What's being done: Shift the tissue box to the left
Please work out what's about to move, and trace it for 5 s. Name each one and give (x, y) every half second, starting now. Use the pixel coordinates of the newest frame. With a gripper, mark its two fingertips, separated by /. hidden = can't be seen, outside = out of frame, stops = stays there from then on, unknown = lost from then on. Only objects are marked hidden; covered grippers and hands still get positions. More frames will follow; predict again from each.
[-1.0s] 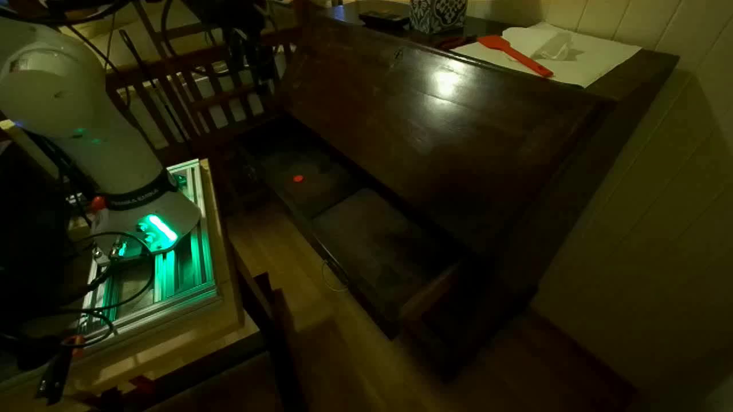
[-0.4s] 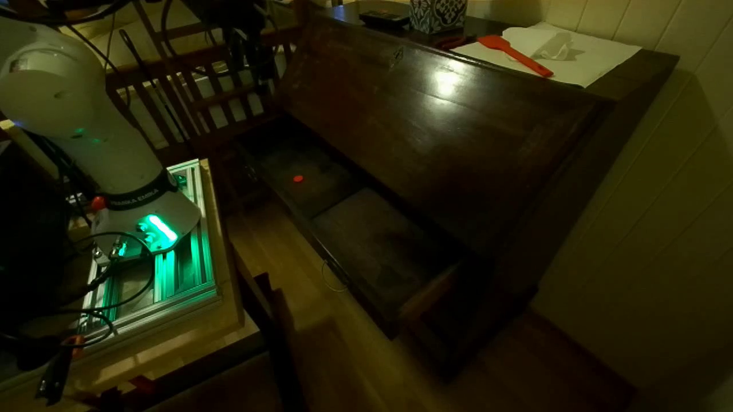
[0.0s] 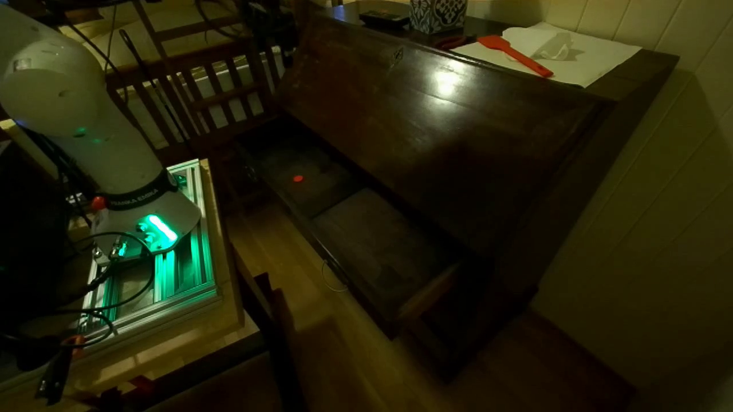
gripper: (289, 66)/(265, 52) (359, 11)/(333, 8) outside outside outside outside outside outside outside outside outside

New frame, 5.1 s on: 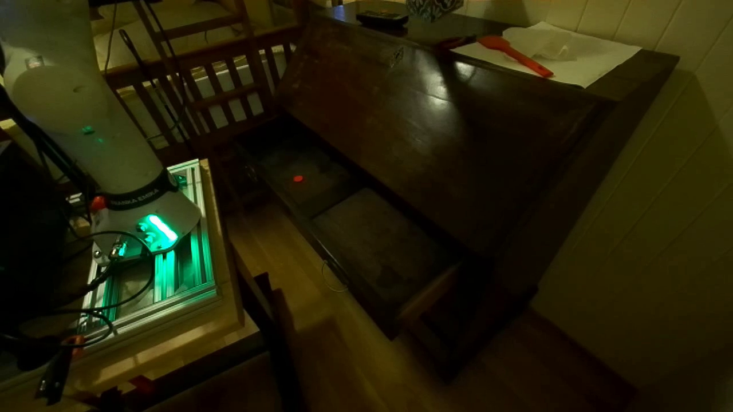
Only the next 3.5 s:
patterned tissue box: (435, 1) hidden hidden hidden (340, 1) stops

